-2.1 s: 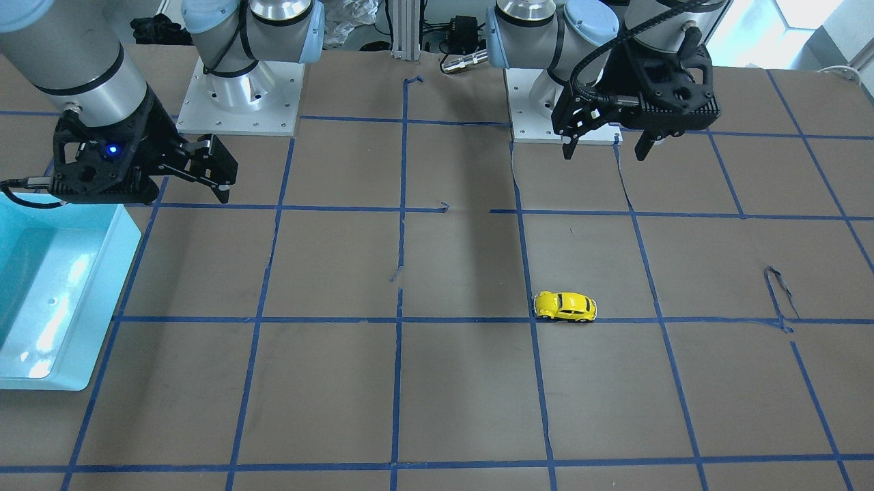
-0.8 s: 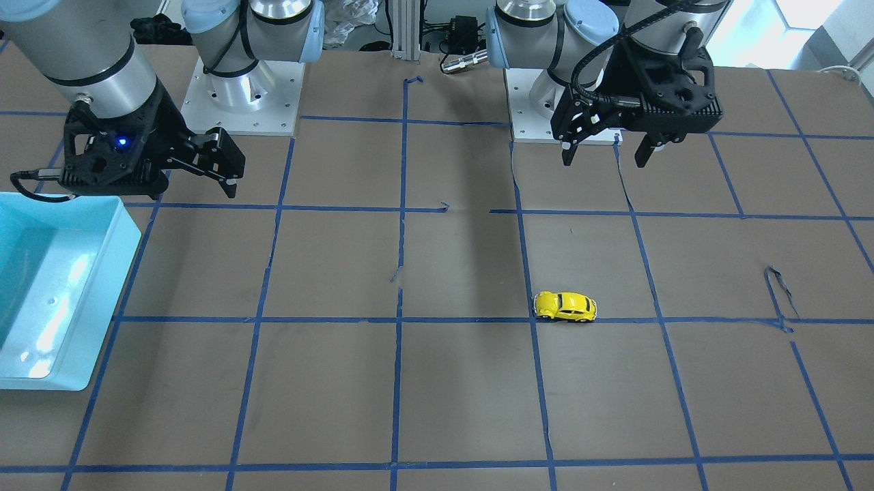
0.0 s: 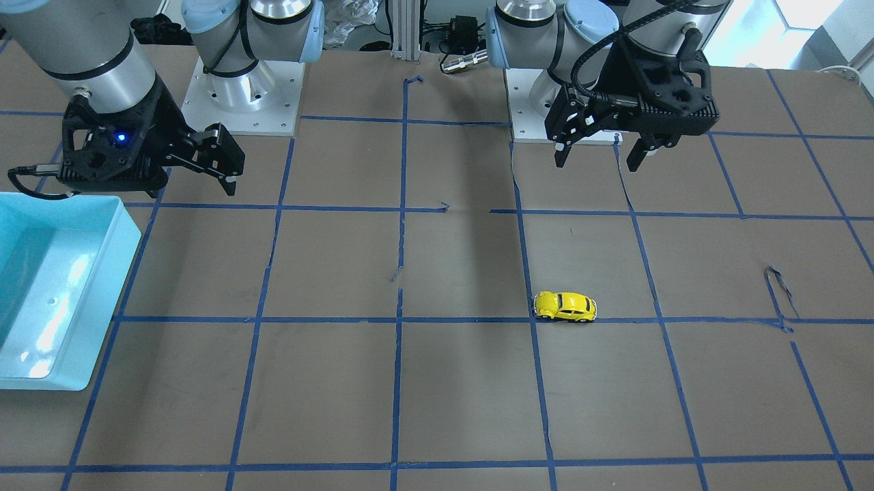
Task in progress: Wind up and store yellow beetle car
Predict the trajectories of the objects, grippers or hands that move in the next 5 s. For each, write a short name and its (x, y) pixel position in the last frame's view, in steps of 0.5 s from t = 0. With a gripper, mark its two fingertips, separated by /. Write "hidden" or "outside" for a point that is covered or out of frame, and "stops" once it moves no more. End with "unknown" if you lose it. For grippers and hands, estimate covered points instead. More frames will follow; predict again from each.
robot's left gripper: (626, 167)/(561, 164) (627, 167)/(562, 163) (628, 168)/(562, 162) (622, 192)/(563, 163) (591, 245)/(561, 200) (581, 293)/(568, 246) (572, 317)/(568, 272) (573, 323)/(563, 279) (571, 323)/(562, 280) (575, 322)/(567, 279) (572, 318)/(567, 287)

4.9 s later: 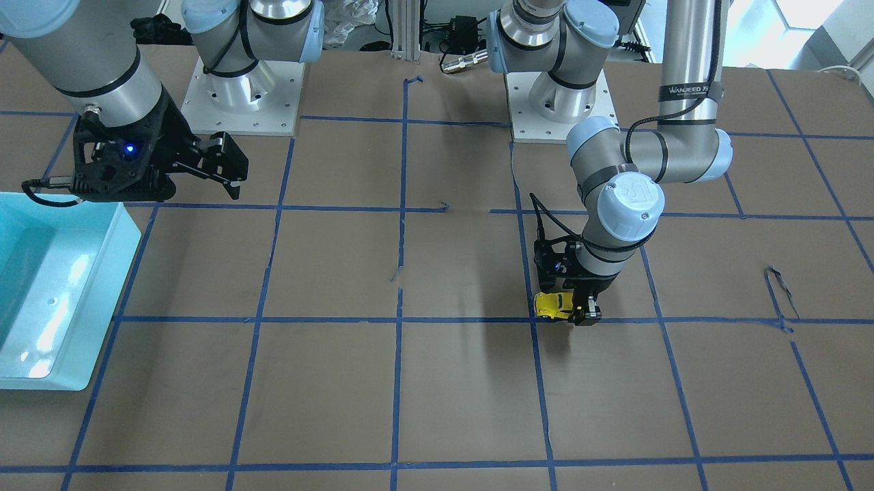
yellow beetle toy car: (565, 307) (565, 307) (566, 307) (566, 307) (573, 307) (590, 308) (607, 309) (624, 309) (633, 308) (609, 303) (479, 279)
robot's left gripper: (574, 321)/(567, 281) (572, 315)/(568, 294) (572, 315)/(569, 295) (572, 316)/(568, 295) (576, 316)/(574, 296) (597, 317)/(594, 297) (616, 319)/(614, 298) (634, 318)/(631, 298) (640, 318)/(638, 297) (648, 325)/(643, 292) (664, 337)/(656, 293)

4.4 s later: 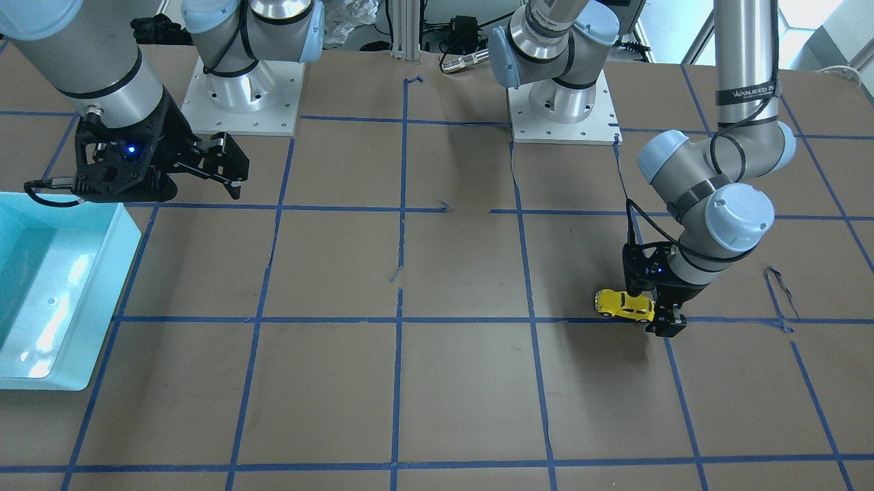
yellow beetle toy car: (624, 306) (495, 282) (366, 259) (271, 241) (209, 230) (165, 222) stops
robot's left gripper: (645, 322)/(641, 292) (664, 337)/(656, 293) (668, 336)/(657, 292) (666, 332)/(637, 289) (668, 315)/(615, 284) (670, 272)/(610, 254) (658, 208)/(594, 194) (622, 193)/(559, 183) (619, 193)/(556, 185) stops
robot's right gripper: (235, 190)/(170, 193) (235, 190)/(170, 193) (235, 190)/(170, 193) (236, 190)/(170, 193) (235, 190)/(170, 193) (234, 187)/(168, 197) (228, 175)/(177, 209) (197, 176)/(155, 211) (200, 191)/(164, 224) (185, 192)/(150, 223) (188, 192)/(155, 222)

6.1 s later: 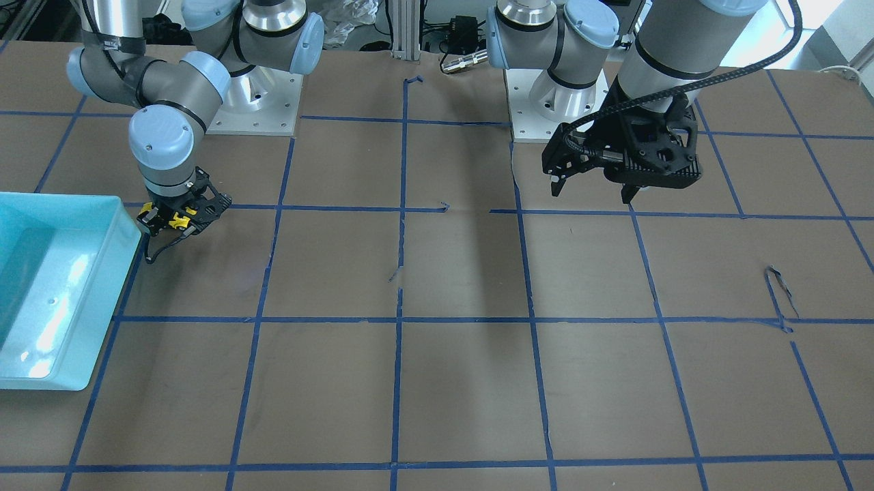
yellow beetle toy car: (168, 218) (174, 224) (180, 229) (164, 229) (126, 223) (98, 240) (71, 260) (44, 281) (47, 292) (56, 300) (56, 300)
robot's right gripper: (192, 205)/(171, 223) (195, 210)/(173, 228) (199, 218)/(179, 233) (192, 217)/(173, 230) (138, 207)/(113, 222) (26, 207)/outside (16, 258)/outside (47, 281)/(21, 289) (65, 294)/(40, 300) (63, 286)/(18, 296) (38, 241)/outside

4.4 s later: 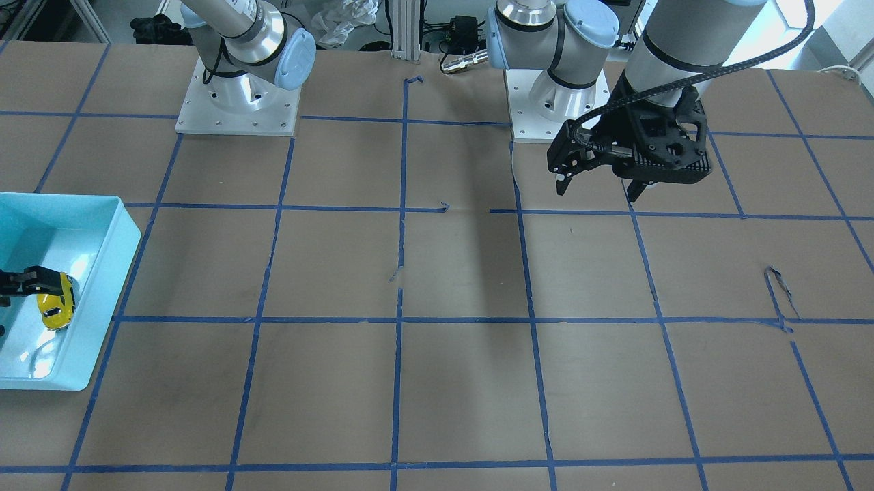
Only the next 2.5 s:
robot's right gripper: (64, 289)/(26, 298) (41, 248)/outside (58, 211)/outside (135, 213)/(71, 203) (195, 201)/(127, 192) (217, 178)/(149, 172)

